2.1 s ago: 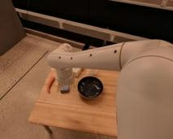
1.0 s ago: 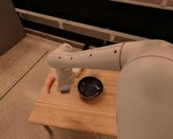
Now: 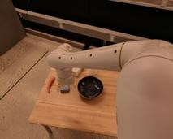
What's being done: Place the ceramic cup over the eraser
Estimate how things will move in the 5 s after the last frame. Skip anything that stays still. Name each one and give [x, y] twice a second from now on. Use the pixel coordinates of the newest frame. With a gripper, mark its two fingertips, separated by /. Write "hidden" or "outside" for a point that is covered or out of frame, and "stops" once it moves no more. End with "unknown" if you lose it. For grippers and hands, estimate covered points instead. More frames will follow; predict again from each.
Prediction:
robot's right gripper: [59, 93]/[76, 91] [56, 84]/[73, 83] [57, 73]/[73, 73] [62, 70]/[78, 70] [73, 63]/[88, 62] [80, 58]/[94, 59] [81, 58]/[95, 59] [85, 59]/[98, 59] [86, 56]/[99, 57] [87, 57]/[99, 59] [86, 60]/[98, 61]

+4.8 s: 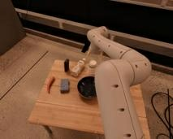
white ceramic cup: [93, 68] [93, 68] [93, 67] [92, 64] [91, 58] [91, 52] [86, 46] [78, 42] [67, 44] [64, 45] [73, 53]
robot's right gripper: [87, 59]/[99, 60] [84, 61]/[96, 62] [85, 63]/[97, 64] [88, 65]/[94, 66] [92, 62]/[92, 62] [91, 50]/[92, 50] [85, 41]/[86, 41] [76, 38]/[77, 38] [66, 40]/[67, 40] [64, 42]/[65, 42] [74, 51]/[75, 51]

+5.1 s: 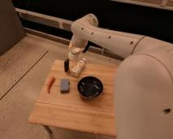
white ceramic cup: [74, 54] [75, 54] [68, 55] [75, 52] [77, 49] [74, 48] [70, 49] [68, 52] [67, 54] [67, 55] [66, 56]
robot's right gripper: [75, 52]/[76, 52] [75, 51]/[76, 51] [70, 53]/[71, 53] [76, 49]/[77, 49] [77, 47]/[78, 47] [74, 45]/[75, 45] [70, 47]/[71, 47] [67, 51]/[68, 51] [67, 52]/[68, 52] [67, 53]/[68, 53] [66, 53]/[67, 53]

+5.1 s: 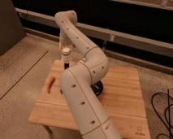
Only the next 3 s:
white ceramic cup: [66, 56] [66, 56] [67, 59] [67, 63] [69, 65] stops
robot's right gripper: [66, 53]/[67, 53] [66, 54]/[67, 54] [66, 56]/[67, 56] [67, 60]/[68, 60] [68, 63]/[69, 63] stops

